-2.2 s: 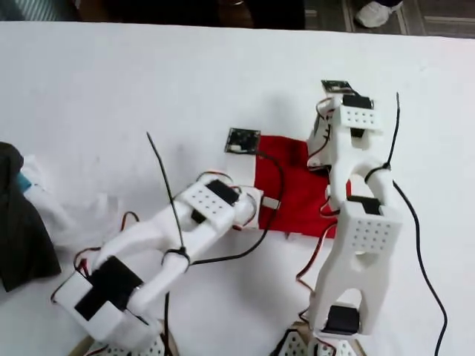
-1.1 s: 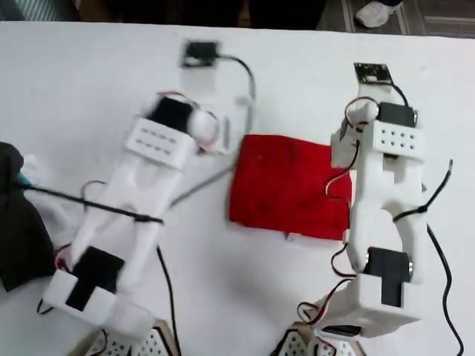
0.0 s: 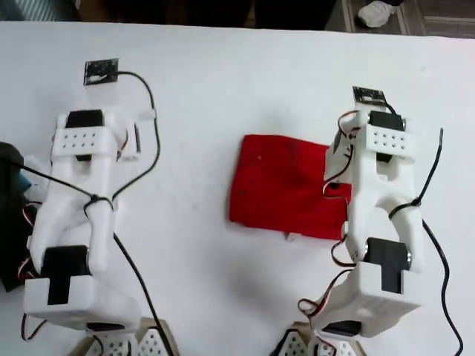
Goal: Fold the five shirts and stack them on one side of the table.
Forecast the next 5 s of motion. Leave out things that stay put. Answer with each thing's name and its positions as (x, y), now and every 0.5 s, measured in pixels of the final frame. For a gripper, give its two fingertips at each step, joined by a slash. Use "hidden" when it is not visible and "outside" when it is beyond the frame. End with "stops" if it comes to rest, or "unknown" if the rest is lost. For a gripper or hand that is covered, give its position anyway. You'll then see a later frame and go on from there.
red folded shirt: (291, 188) (291, 188) (291, 185) (290, 185) (301, 178) (312, 172) (377, 148) (397, 134) (397, 133) (401, 138) (401, 138)
left gripper: (116, 167)/(107, 168) (115, 168)/(106, 168) (114, 168)/(105, 168) (110, 168)/(101, 168) (88, 171)/(79, 172) (65, 174)/(56, 177) (65, 176)/(56, 178) (64, 178)/(55, 181) (63, 179)/(54, 181) (20, 136)/(9, 140) outside
right gripper: (343, 187)/(355, 189) (335, 179)/(353, 181) (327, 188)/(357, 195) (324, 187)/(351, 191) (334, 179)/(352, 182) (344, 171)/(353, 174) (411, 155)/(420, 159) (431, 139)/(440, 144) (434, 131)/(447, 137) (453, 127)/(472, 136) (434, 111)/(455, 121)

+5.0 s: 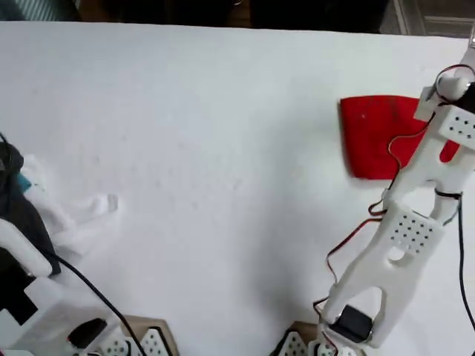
dark green printed shirt: (18, 226) (18, 221) (93, 142) (174, 182) (190, 200) (190, 200) (196, 194) (202, 187) (252, 191) (313, 199) (338, 202)
teal shirt: (11, 200) (13, 202) (70, 172) (145, 156) (150, 162) (150, 162) (150, 162) (150, 162) (151, 163) (153, 164) (149, 164)
left gripper: outside outside (110, 96)/(99, 96) (203, 156)/(191, 151) (134, 121)/(80, 126) (42, 145)/(4, 171) (40, 146)/(3, 172) (37, 147)/(2, 173) (96, 168)/(58, 180) (171, 194)/(127, 189) (164, 188)/(129, 180)
right gripper: (434, 111)/(455, 121) (432, 163)/(454, 174) (394, 209)/(417, 216) (397, 225)/(421, 232) (360, 211)/(385, 211) (221, 211)/(243, 199) (229, 191)/(245, 183) (237, 172)/(247, 166) (313, 170)/(324, 169) (405, 172)/(420, 176) (438, 174)/(456, 180)

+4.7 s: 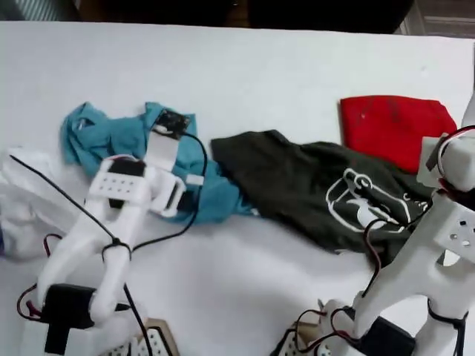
teal shirt: (154, 165) (145, 164) (137, 163) (20, 188) (12, 207) (13, 215) stops
left gripper: (200, 205)/(154, 193) (140, 177)/(111, 171) (79, 148)/(68, 149) outside outside outside (114, 135)/(44, 155) (95, 164)/(34, 187) (78, 173)/(20, 198) (76, 175)/(19, 199) (75, 177)/(18, 200)
right gripper: (442, 174)/(458, 179) (435, 175)/(455, 180) (428, 176)/(453, 182) (406, 166)/(432, 171) (354, 174)/(381, 170) (317, 185)/(343, 175) (287, 188)/(312, 176) (240, 176)/(265, 164) (218, 154)/(243, 146) (229, 153)/(246, 148) (240, 152)/(249, 150)

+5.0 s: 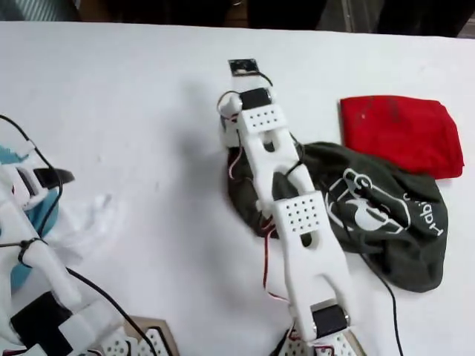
dark green printed shirt: (342, 202) (344, 190) (312, 159) (320, 159) (327, 159) (335, 157) (345, 173) (348, 188) (347, 194) stops
left gripper: (75, 177)/(18, 200) (75, 177)/(18, 200) (80, 176)/(22, 198) (136, 170)/(73, 179) (195, 158)/(129, 158) (246, 177)/(188, 167) (231, 186)/(175, 171) (185, 176)/(126, 172) (143, 176)/(85, 187) (135, 177)/(77, 191) (136, 178)/(77, 193)
right gripper: (240, 152)/(249, 150) (255, 105)/(264, 102) (222, 51)/(232, 45) (299, 43)/(310, 38) (362, 35)/(375, 32) (394, 32)/(406, 31) (440, 73)/(450, 77) (398, 130)/(413, 129) (298, 178)/(322, 165) (282, 193)/(302, 181) (286, 200)/(301, 191)

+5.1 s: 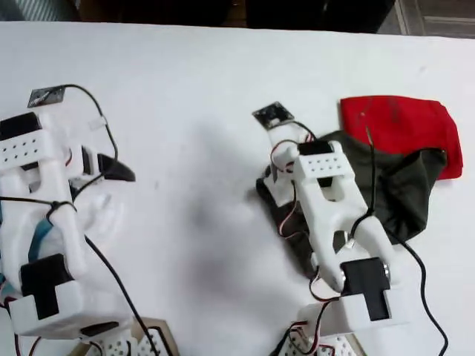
dark green printed shirt: (345, 197) (333, 187) (289, 174) (299, 195) (304, 200) (305, 198) stops
left gripper: (136, 179)/(77, 193) (136, 179)/(77, 193) (136, 179)/(77, 193) (136, 179)/(77, 193) (146, 178)/(87, 190) (159, 178)/(99, 187) (164, 177)/(104, 185) (165, 180)/(105, 188) (165, 184)/(106, 191) stops
right gripper: (286, 202)/(301, 194) (280, 172)/(290, 166) (264, 139)/(274, 131) (304, 176)/(318, 168) (316, 173)/(334, 165) (318, 156)/(339, 148) (305, 147)/(328, 138) (292, 145)/(313, 135) (295, 145)/(311, 135) (305, 143)/(318, 135) (314, 141)/(324, 135)

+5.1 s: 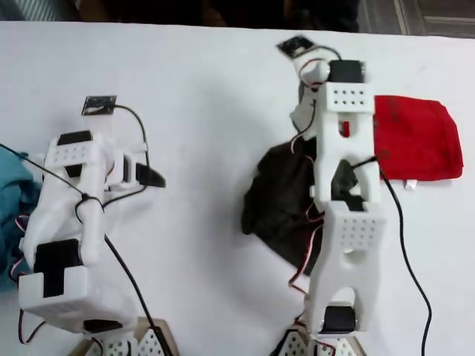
dark green printed shirt: (307, 197) (322, 197) (337, 197) (344, 198) (341, 199) (338, 200) (336, 200) (339, 199) (328, 194) (283, 193) (252, 202)
left gripper: (165, 185)/(106, 192) (212, 202)/(160, 194) (258, 220)/(214, 196) (288, 231)/(252, 200) (292, 231)/(266, 209) (296, 232)/(280, 219) (300, 227)/(289, 219) (301, 212)/(293, 206) (288, 194)/(281, 188) (226, 186)/(218, 179) (189, 197)/(178, 188)
right gripper: (316, 141)/(325, 135) (376, 178)/(382, 177) (436, 215)/(440, 219) (463, 238)/(466, 246) (442, 242)/(446, 250) (420, 246)/(426, 254) (411, 252)/(418, 259) (420, 260)/(428, 267) (416, 247)/(423, 254) (420, 193)/(434, 202) (420, 186)/(442, 199)

